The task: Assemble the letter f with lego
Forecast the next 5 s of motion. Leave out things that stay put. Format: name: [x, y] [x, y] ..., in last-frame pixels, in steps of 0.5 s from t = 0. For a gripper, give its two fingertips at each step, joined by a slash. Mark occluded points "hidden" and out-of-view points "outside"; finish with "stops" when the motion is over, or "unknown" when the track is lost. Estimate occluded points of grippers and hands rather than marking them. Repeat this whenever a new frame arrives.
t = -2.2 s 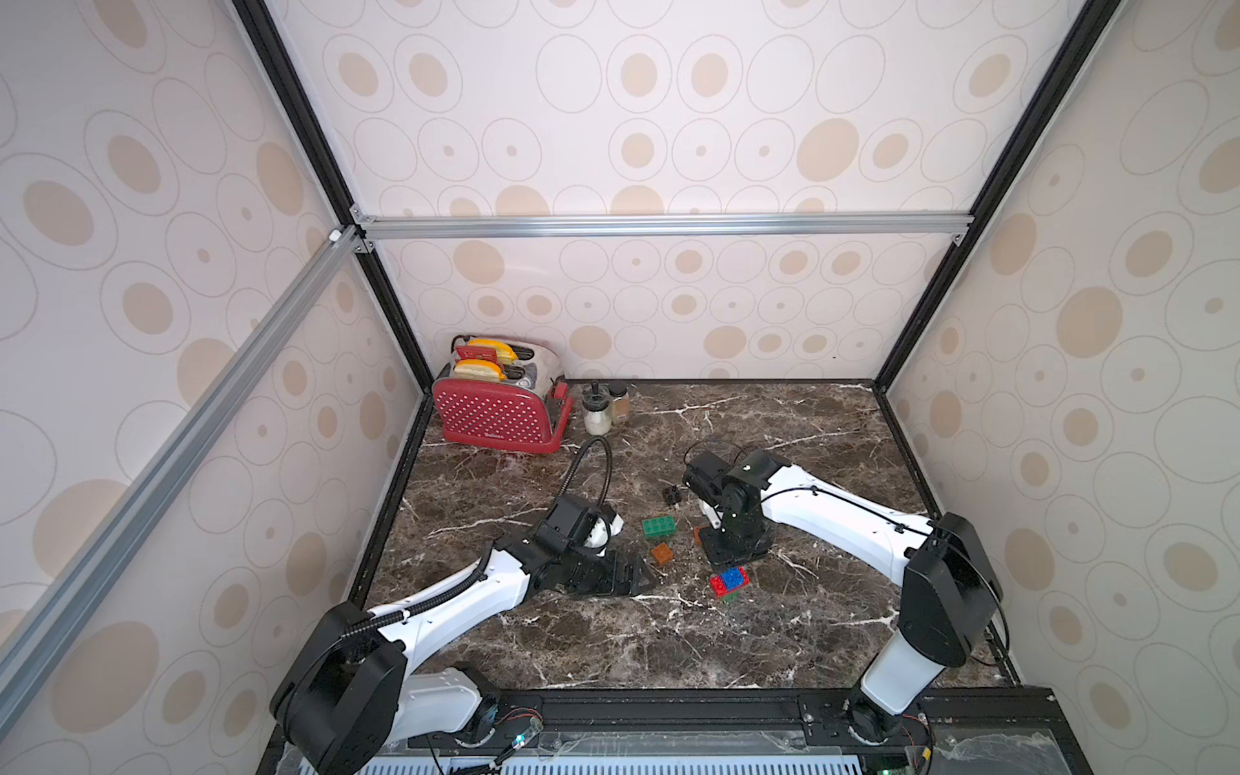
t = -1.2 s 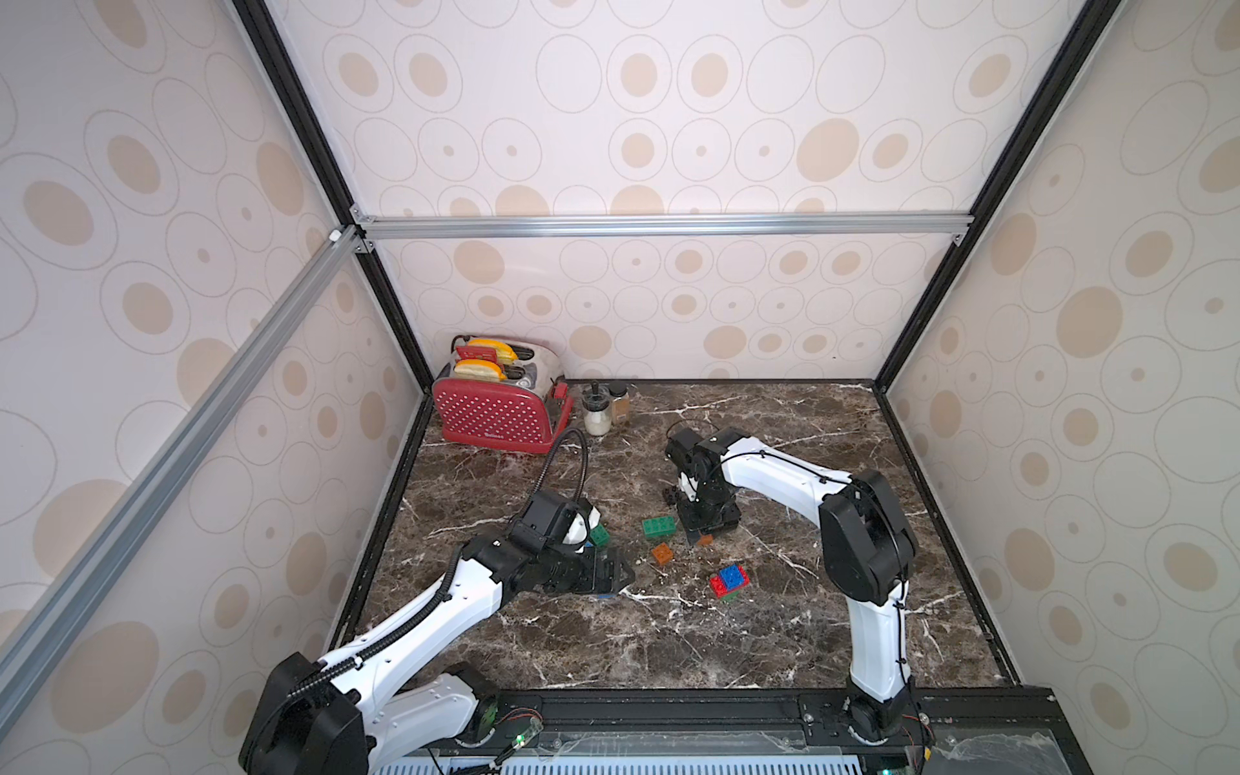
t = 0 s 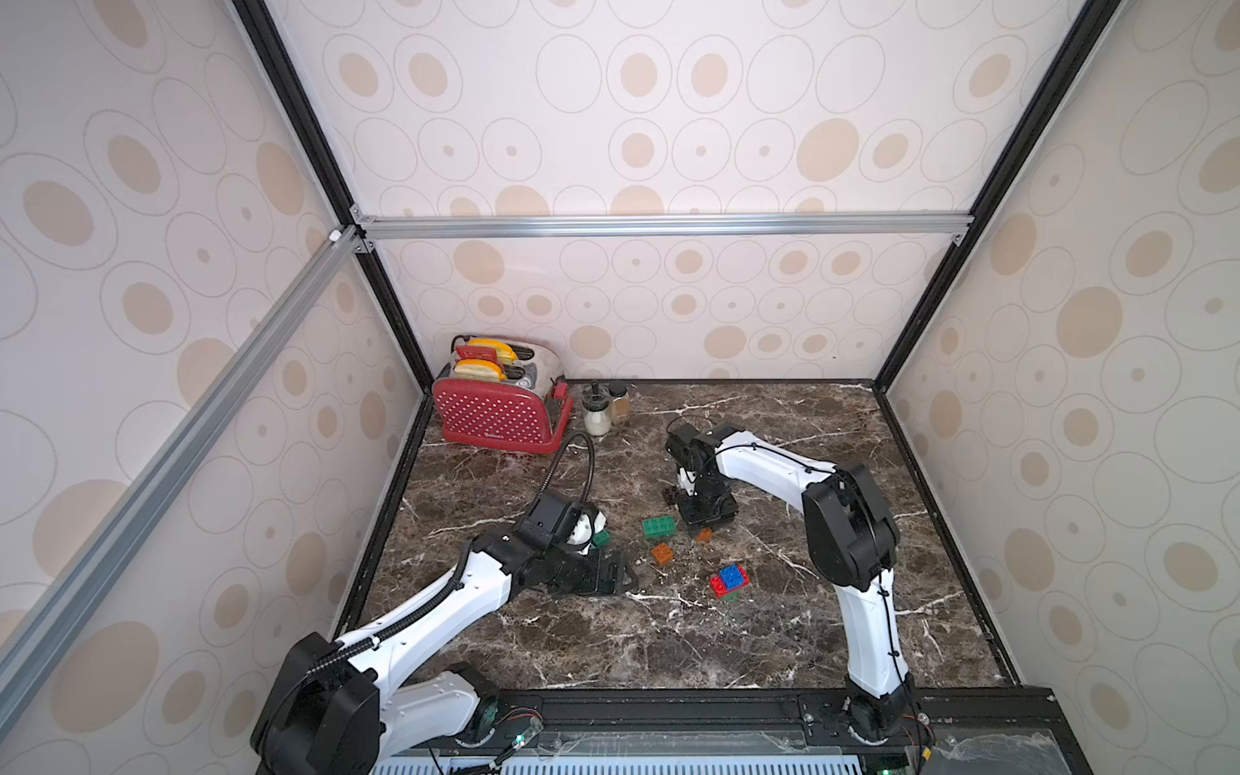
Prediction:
small orange lego brick: [703, 537] [703, 537] [703, 533] [708, 527] [728, 540] [737, 567] stops
robot's left gripper: [596, 587]/[636, 582] [596, 588]/[636, 582] [596, 586]/[637, 581] [614, 571]/[652, 575] [645, 584]/[676, 609] [640, 584]/[672, 618] stops
robot's right gripper: [692, 535]/[711, 531] [690, 536]/[710, 531] [693, 535]/[706, 532] [698, 514]/[712, 511] [730, 550]/[744, 546] [729, 571]/[743, 567] stops

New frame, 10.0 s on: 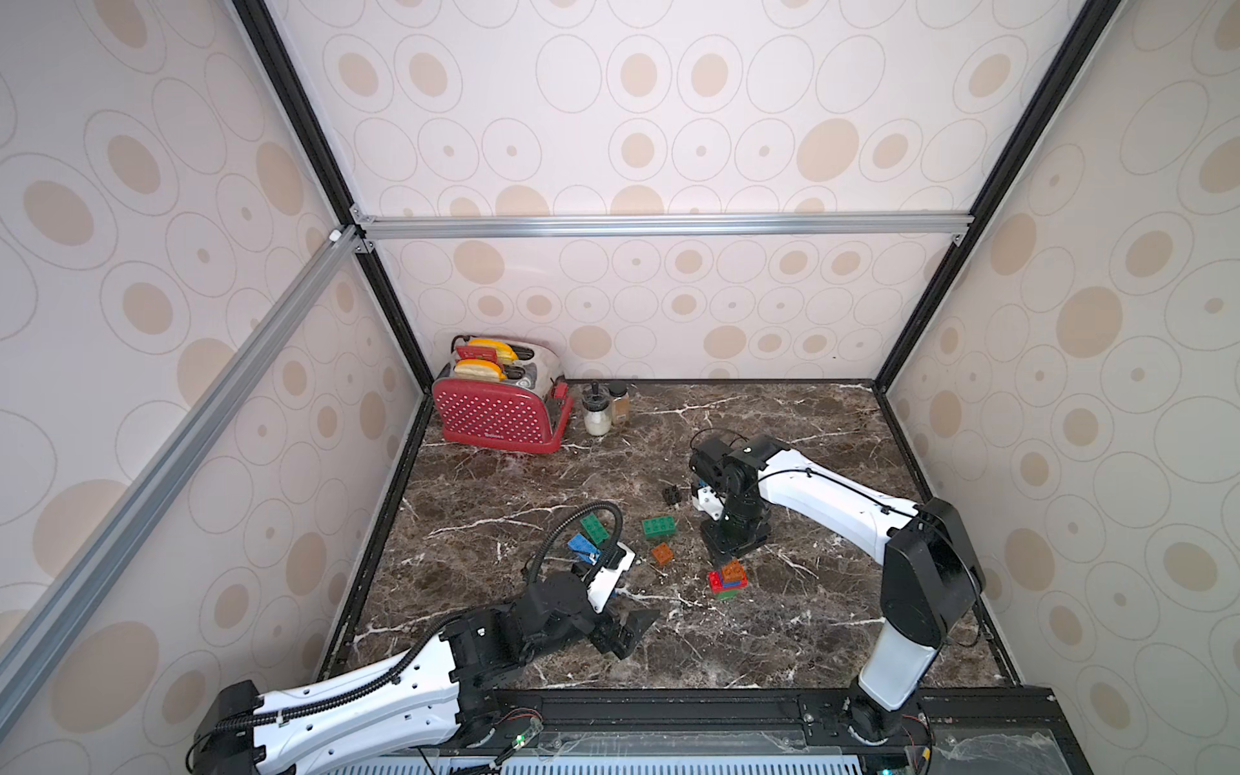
long green lego brick: [659, 527] [659, 527] [661, 529] [661, 527] [660, 527] [659, 527] [659, 527] [659, 527] [682, 506] [720, 530] [738, 559]
robot's left gripper: [620, 578]/[657, 613] [590, 554]/[635, 574] [574, 563]/[615, 559] [576, 572]/[616, 564] [572, 578]/[613, 570] [571, 580]/[612, 573] [571, 580]/[612, 573] [571, 580]/[612, 573] [587, 578]/[625, 568] [653, 579]/[676, 572] [684, 587]/[700, 580]
robot's right gripper: [715, 564]/[736, 557] [672, 531]/[708, 520] [642, 529]/[681, 519] [642, 530]/[680, 522] [638, 530]/[673, 524] [640, 528]/[674, 523] [643, 529]/[673, 525] [644, 529]/[671, 525] [650, 500]/[679, 494] [713, 532]/[745, 526] [724, 559]/[755, 553]

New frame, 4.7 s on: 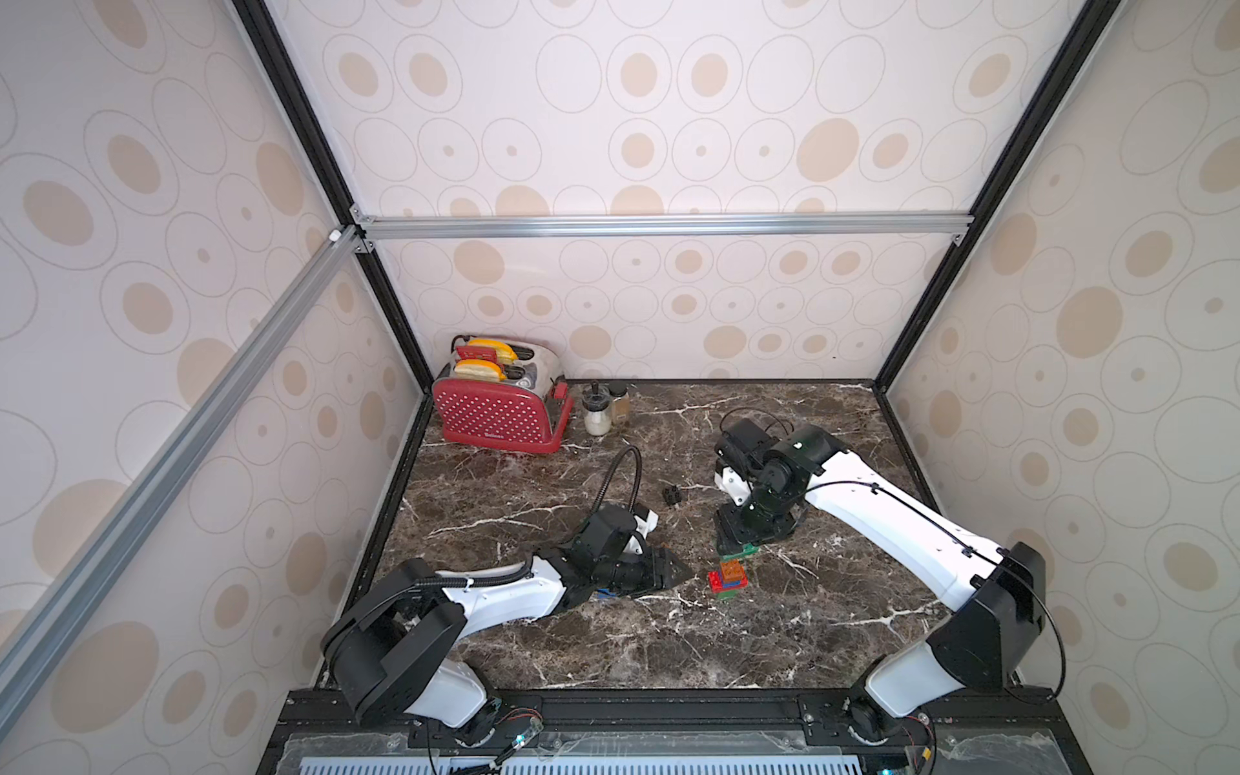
robot's left gripper: [672, 582]/[691, 576] [687, 588]/[702, 581] [692, 585]/[706, 578] stops

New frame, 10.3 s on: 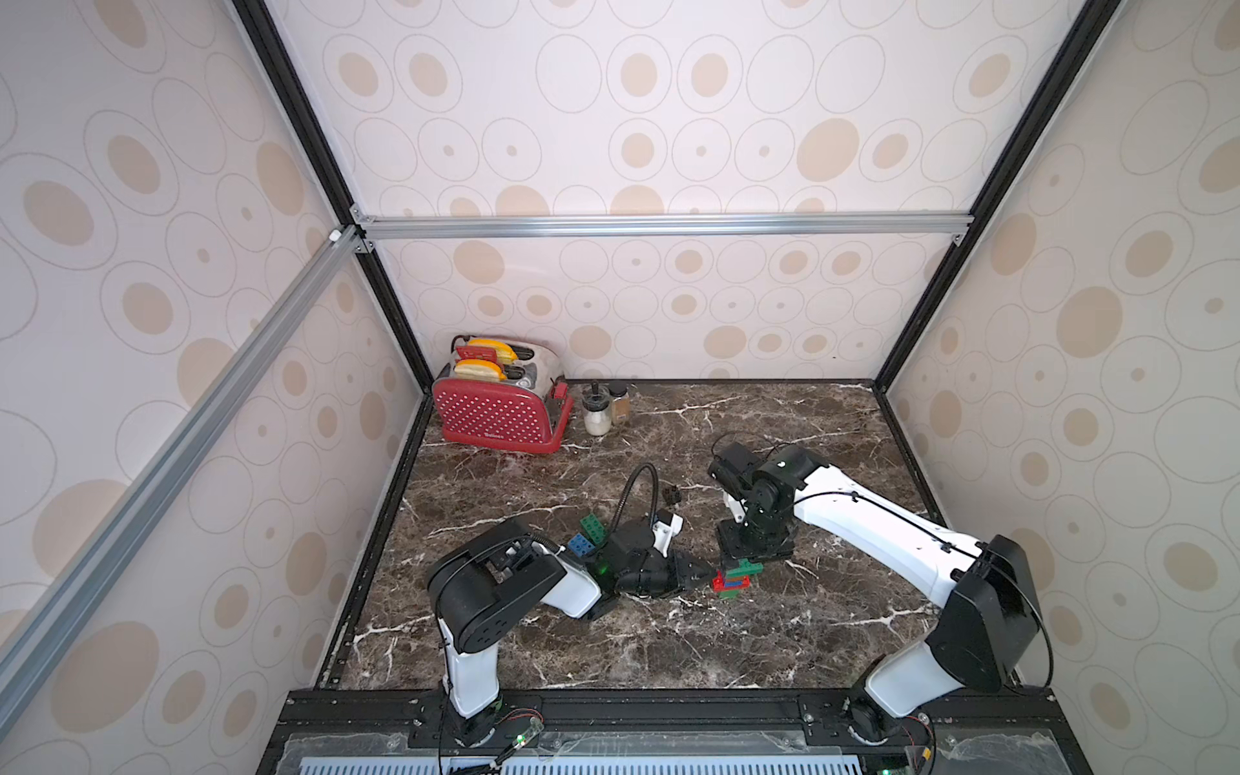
robot's left gripper: [709, 580]/[715, 577] [709, 580]/[715, 577] [709, 580]/[714, 577] [708, 580]/[713, 577] [707, 581]/[712, 578] [706, 582]/[712, 579] [706, 582]/[712, 579] [704, 584]/[710, 581] [701, 588]/[708, 584] [690, 583]/[709, 578] [665, 580]/[693, 586]

